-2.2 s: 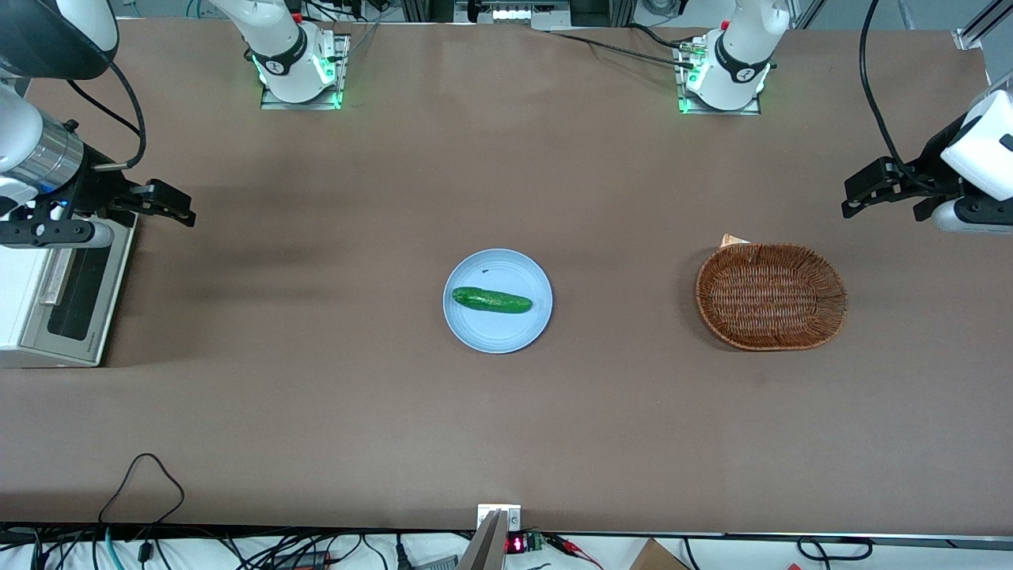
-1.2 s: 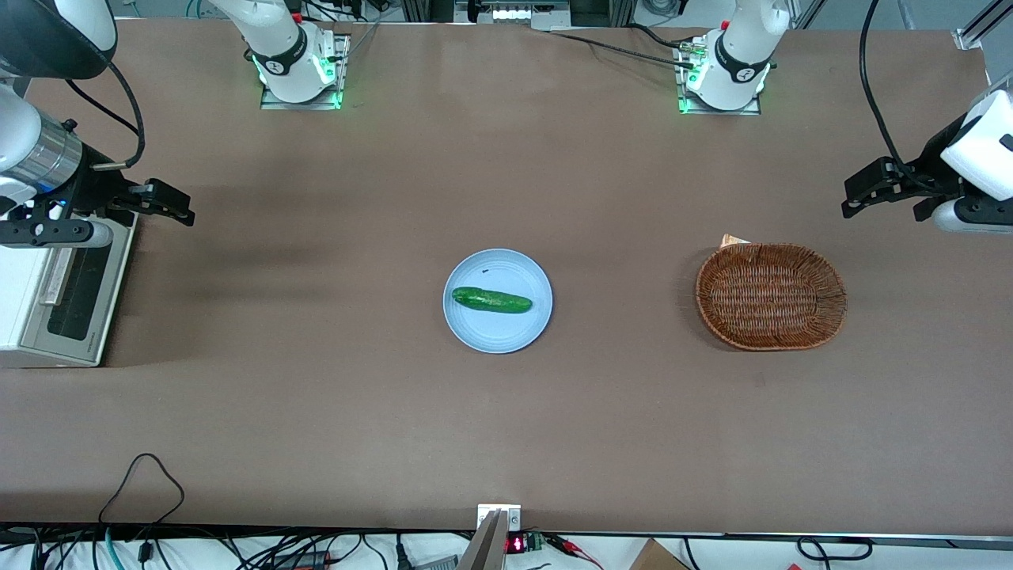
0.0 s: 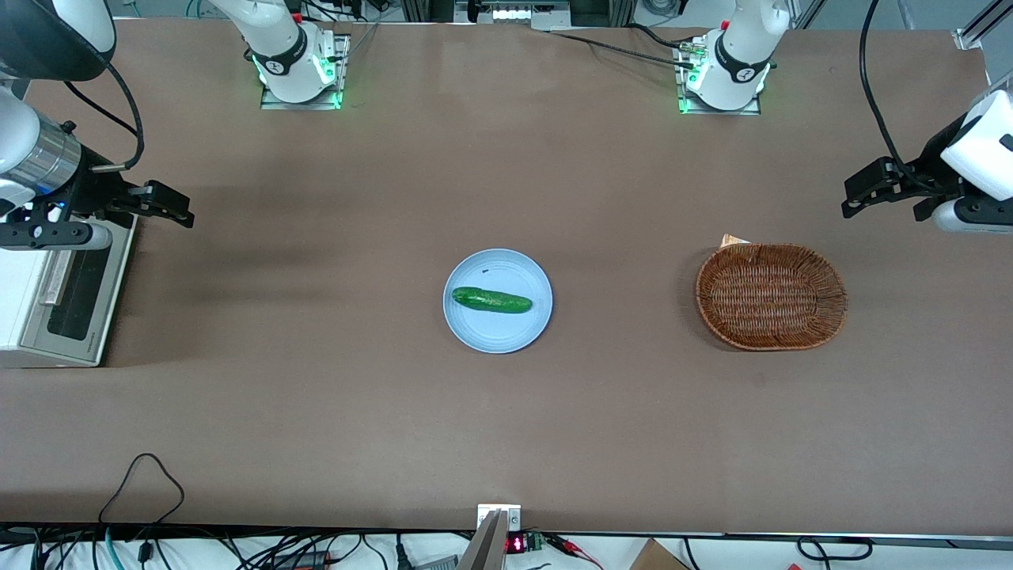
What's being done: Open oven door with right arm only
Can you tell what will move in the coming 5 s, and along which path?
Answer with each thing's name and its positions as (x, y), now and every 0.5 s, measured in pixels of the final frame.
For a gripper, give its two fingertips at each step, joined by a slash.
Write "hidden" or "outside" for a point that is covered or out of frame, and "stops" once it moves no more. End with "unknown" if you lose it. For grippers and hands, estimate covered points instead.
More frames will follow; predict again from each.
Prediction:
left gripper: (193, 223)/(188, 203) (194, 217)/(189, 196) (183, 218)/(179, 193) (172, 219)/(169, 190) (147, 230)/(146, 206) (122, 242)/(124, 222) (97, 254)/(101, 238) (71, 277)/(75, 261) (60, 280)/(65, 264) stops

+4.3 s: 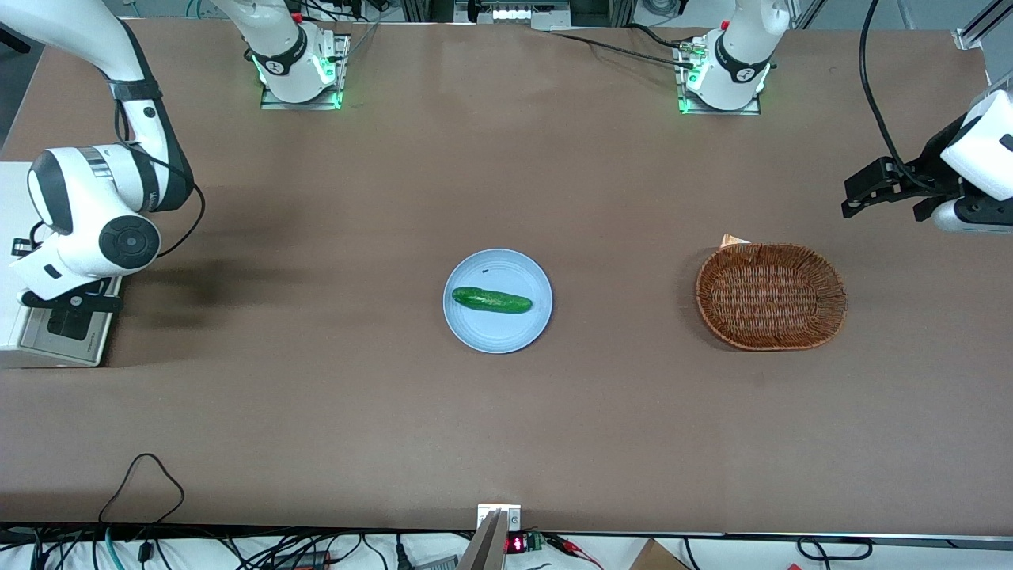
oven door with glass window: (79, 285) (79, 285) (79, 285) (79, 285) (92, 285) (113, 288) (130, 291) (141, 294) (147, 295) stops
left gripper: (57, 279)/(62, 263) (57, 279)/(62, 263) (57, 279)/(62, 263) (57, 279)/(62, 263) (83, 279)/(88, 263) (127, 286)/(131, 270) (156, 294)/(160, 278) (173, 299)/(177, 283) (183, 302)/(186, 286) (187, 303)/(190, 288) (192, 304)/(195, 290)

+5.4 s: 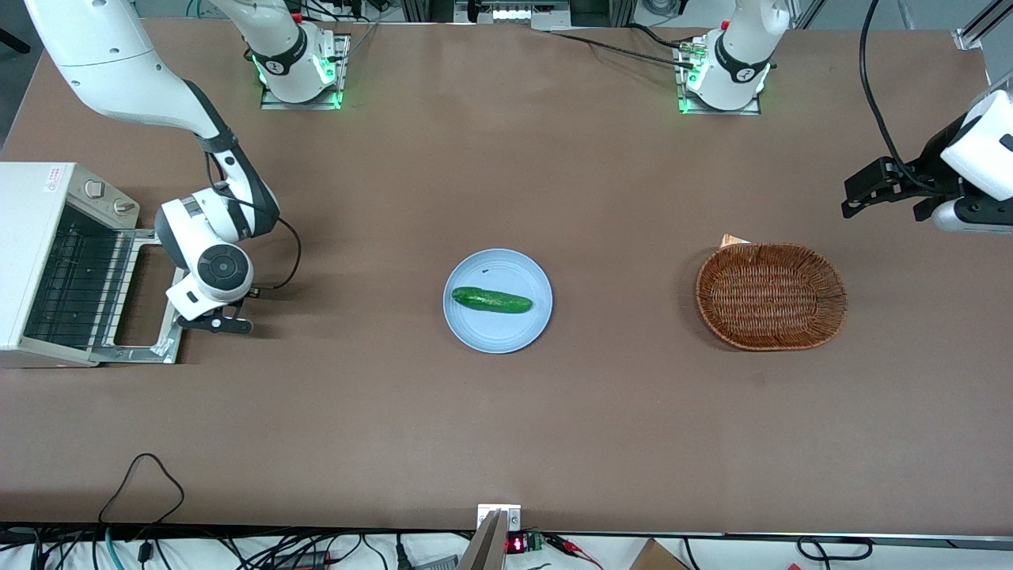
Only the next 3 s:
left gripper: (198, 306)/(201, 291) (198, 303)/(202, 289) (221, 279)/(225, 267) (192, 255)/(196, 244) (164, 233)/(166, 220) (184, 218)/(182, 200) (198, 207)/(193, 187)

